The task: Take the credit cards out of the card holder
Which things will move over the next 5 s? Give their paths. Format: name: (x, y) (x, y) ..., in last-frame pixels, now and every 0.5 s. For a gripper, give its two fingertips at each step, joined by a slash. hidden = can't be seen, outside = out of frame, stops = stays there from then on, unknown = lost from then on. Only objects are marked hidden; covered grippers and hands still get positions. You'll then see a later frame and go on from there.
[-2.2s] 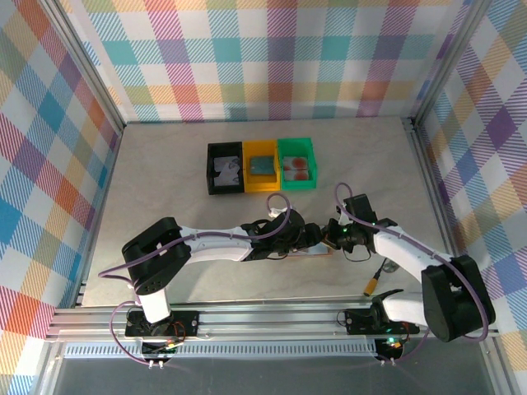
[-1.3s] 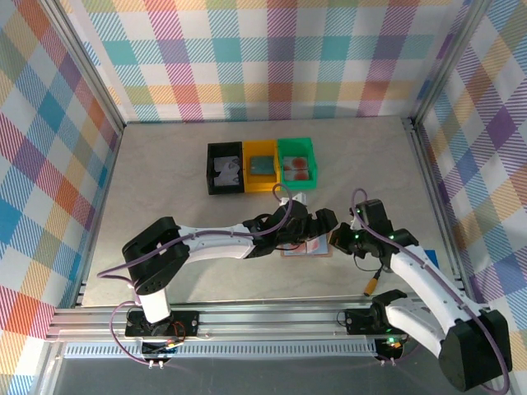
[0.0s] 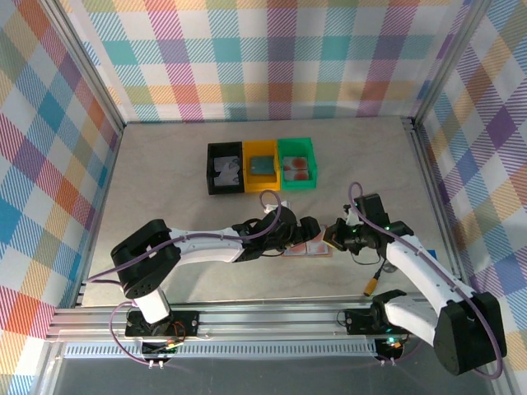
robot's left gripper: (296, 236)/(316, 227) (293, 239)/(313, 230) (296, 236)/(315, 228) (298, 238)/(318, 229) (299, 240)/(317, 231) (299, 240)/(316, 232) (301, 241)/(312, 236) (304, 241)/(312, 237) stops

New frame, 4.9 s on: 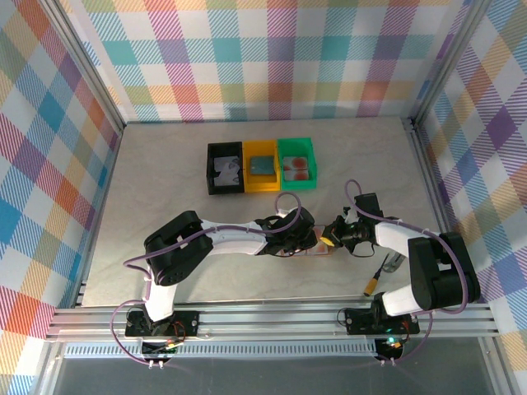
white card with red circles: (317, 241) (316, 241) (315, 242) (315, 242) (314, 241) (313, 241) (307, 241) (302, 240) (301, 239) (299, 238) (297, 237)
robot's left gripper: (307, 242)/(313, 240) (304, 244)/(309, 242) (303, 244)/(307, 243) (304, 244)/(307, 243) (305, 242)/(305, 242) (304, 241)/(305, 241) (301, 241)/(301, 241) (298, 240)/(298, 240) (299, 240)/(299, 240) (297, 237)/(297, 237) (294, 237)/(294, 237)

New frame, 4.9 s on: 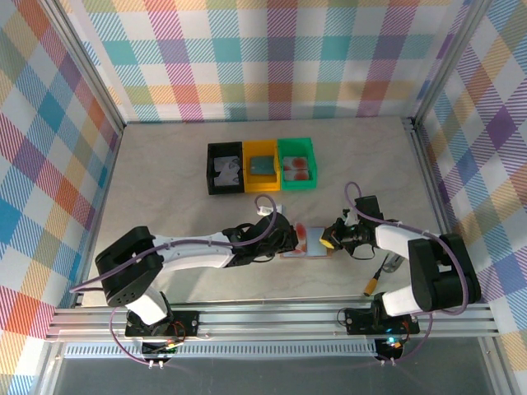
white card with red circles: (298, 238) (291, 232) (301, 225) (306, 226) (309, 225) (310, 225) (310, 226) (319, 214) (334, 204) (339, 203) (339, 204)
robot's left gripper: (295, 237)/(295, 237) (279, 231)/(279, 231) (293, 226)/(293, 226) (298, 227)/(298, 227) (300, 227)/(300, 227) (301, 228)/(301, 228) (299, 230)/(302, 229) (290, 226)/(302, 222) (299, 223)/(309, 217) (312, 221)/(320, 214) (324, 210)/(328, 205)
robot's right gripper: (321, 239)/(321, 239) (316, 219)/(324, 227) (309, 224)/(315, 229) (306, 227)/(310, 229) (307, 227)/(309, 228) (308, 227)/(309, 227) (309, 229)/(309, 229) (316, 217)/(316, 217) (334, 204)/(334, 204) stops

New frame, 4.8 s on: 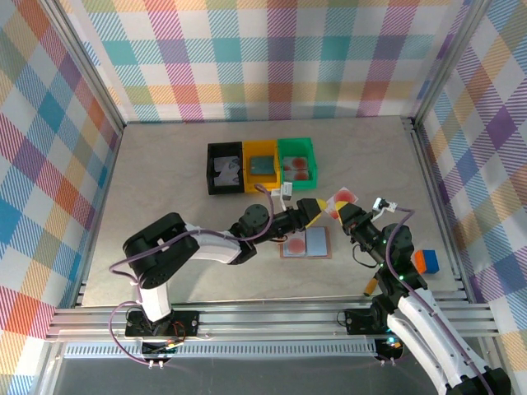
white card with red circles: (340, 203) (338, 205) (337, 205) (337, 204) (331, 203) (321, 201) (307, 179) (300, 173) (292, 170) (295, 162) (292, 164)
robot's left gripper: (321, 212)/(327, 205) (328, 212)/(330, 208) (330, 211)/(331, 209) (331, 210)/(331, 209) (332, 210)/(332, 209) (321, 205)/(321, 205) (303, 181)/(303, 181) (289, 181)/(289, 181) (289, 171)/(289, 171) (293, 158)/(293, 158) (290, 162)/(290, 162)
robot's right gripper: (337, 204)/(337, 204) (335, 205)/(335, 205) (334, 204)/(334, 204) (334, 204)/(334, 204) (335, 204)/(335, 205) (336, 205)/(342, 218) (338, 209)/(349, 222) (339, 212)/(353, 224) (337, 214)/(352, 225) stops

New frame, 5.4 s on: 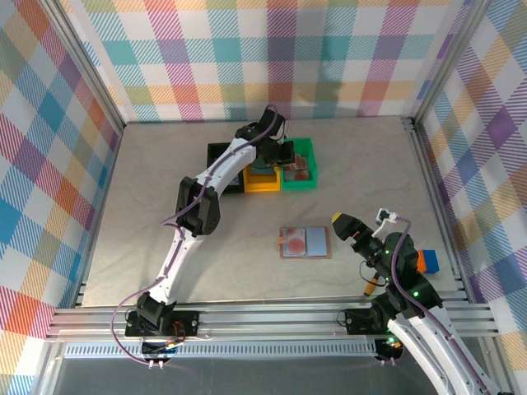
white card with red circles: (294, 164) (294, 166) (293, 169) (287, 169) (283, 169) (281, 166) stops
black, yellow and green bin set: (262, 165) (260, 165) (259, 165) (252, 164) (246, 164) stops
robot's left gripper: (293, 162)/(293, 162) (297, 169)/(297, 169) (294, 169)/(299, 168) (289, 167)/(300, 165) (281, 167)/(295, 164) (276, 162)/(291, 160) (272, 153)/(288, 152) (261, 164)/(288, 165) (251, 223)/(277, 220) (269, 246)/(293, 243) (268, 252)/(292, 248)
robot's right gripper: (335, 215)/(350, 225) (335, 216)/(350, 225) (335, 216)/(350, 225) (335, 216)/(350, 225) (335, 216)/(350, 225) (335, 216)/(349, 226) (335, 217)/(349, 226) (323, 224)/(338, 234) (310, 228)/(320, 233) (304, 232)/(310, 236) (303, 234)/(308, 237)

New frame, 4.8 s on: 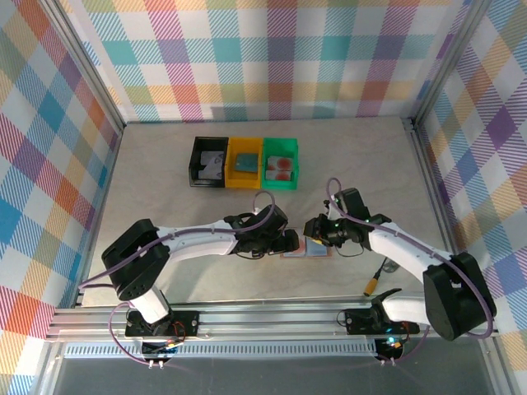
robot's left gripper: (270, 249)/(294, 245) (268, 254)/(292, 250) (267, 254)/(291, 250) (267, 255)/(290, 251) (266, 255)/(290, 252) (266, 256)/(288, 253) stops

